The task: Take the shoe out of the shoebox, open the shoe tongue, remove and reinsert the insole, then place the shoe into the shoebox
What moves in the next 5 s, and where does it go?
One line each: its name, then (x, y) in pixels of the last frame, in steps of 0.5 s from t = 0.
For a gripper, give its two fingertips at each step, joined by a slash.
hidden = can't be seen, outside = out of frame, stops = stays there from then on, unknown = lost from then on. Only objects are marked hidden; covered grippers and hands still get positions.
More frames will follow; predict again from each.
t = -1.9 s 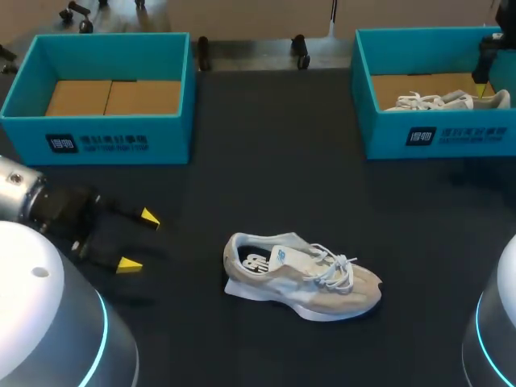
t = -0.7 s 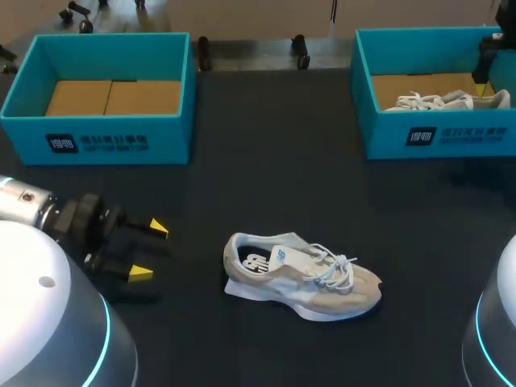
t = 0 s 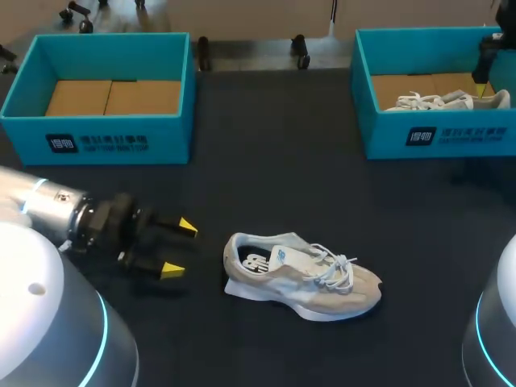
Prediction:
beige sneaker: (300, 278) (300, 278) (300, 278) (300, 278) (300, 278) (300, 278) (300, 278) (299, 277) (289, 280) (280, 283) (282, 281)
black insole with white logo: (297, 278) (297, 278) (297, 278) (297, 278) (297, 278) (297, 278) (297, 278) (296, 277) (287, 280) (279, 282) (282, 280)
robot's left gripper: (195, 236)/(183, 269) (217, 242)/(204, 275) (233, 246)/(219, 280) (242, 248)/(229, 281) (251, 250)/(239, 284) (255, 251)/(246, 285) (262, 253)/(254, 288) (266, 255)/(259, 288) (251, 263)/(247, 297) (241, 268)/(240, 302) (245, 265)/(243, 300)

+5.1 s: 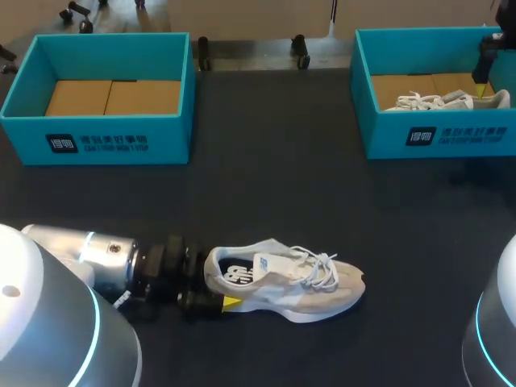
robot's right gripper: (481, 97)/outside (468, 93)/(514, 94) (428, 119)/(476, 121) (420, 119)/(468, 119) (370, 172)/(419, 176) (373, 175)/(422, 179) (321, 230)/(371, 236) (323, 232)/(372, 238) (295, 246)/(345, 251) (275, 257)/(324, 261) (255, 259)/(304, 261)

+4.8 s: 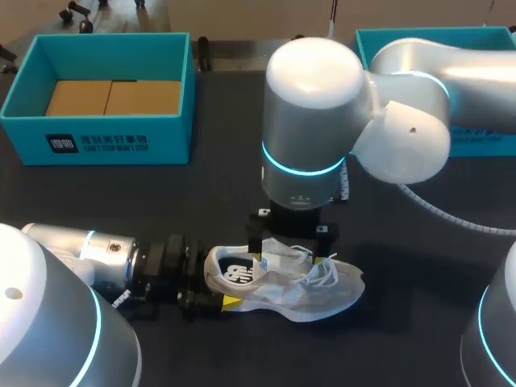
robot's right gripper: (262, 259)/(311, 261) (247, 259)/(295, 260) (235, 267)/(282, 264) (246, 273)/(292, 263) (257, 276)/(300, 261) (263, 275)/(304, 259) (275, 272)/(318, 257) (279, 264)/(309, 258) (285, 263)/(303, 261) (308, 257)/(310, 257) (336, 257)/(337, 257)

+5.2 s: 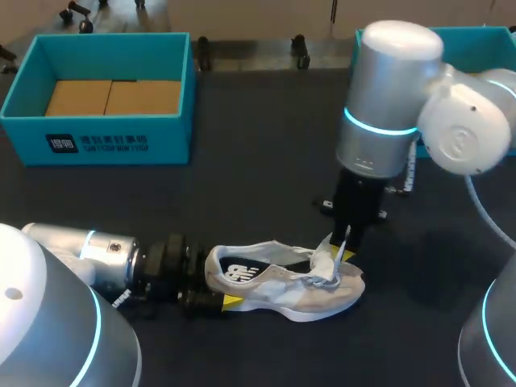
robot's right gripper: (339, 259)/(340, 260) (337, 263)/(351, 268) (341, 262)/(359, 267) (354, 247)/(378, 248) (344, 209)/(349, 207) (306, 213)/(306, 213) (290, 218)/(290, 218) (247, 234)/(247, 234) (243, 237)/(243, 237) (243, 246)/(243, 246) (241, 258)/(241, 258)

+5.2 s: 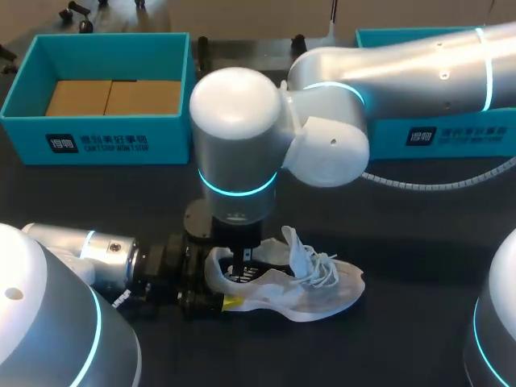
robot's right gripper: (243, 266)/(243, 266) (245, 275)/(245, 275) (260, 278)/(260, 278) (277, 273)/(277, 273) (283, 270)/(284, 265) (280, 274)/(284, 261) (277, 286)/(281, 271) (276, 290)/(280, 278) (275, 295)/(276, 291) (274, 292)/(274, 291) (278, 288)/(278, 287)

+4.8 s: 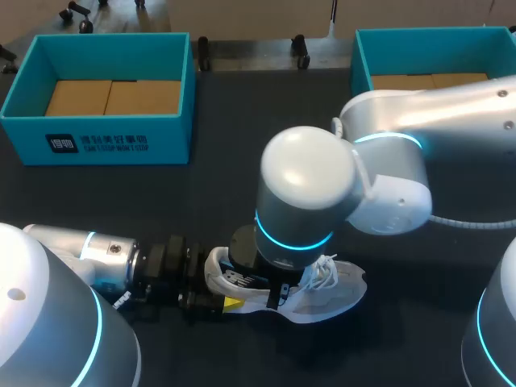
black insole with white logo: (285, 283) (286, 282) (282, 275) (281, 272) stops
robot's right gripper: (276, 289)/(276, 288) (279, 286)/(280, 285) (275, 273)/(275, 272) (271, 268)/(271, 267) (276, 265)/(276, 264) (282, 269)/(282, 263) (277, 273)/(276, 246) (261, 259)/(263, 240) (251, 252)/(252, 246) (252, 251)/(252, 248) (249, 257)/(253, 245)

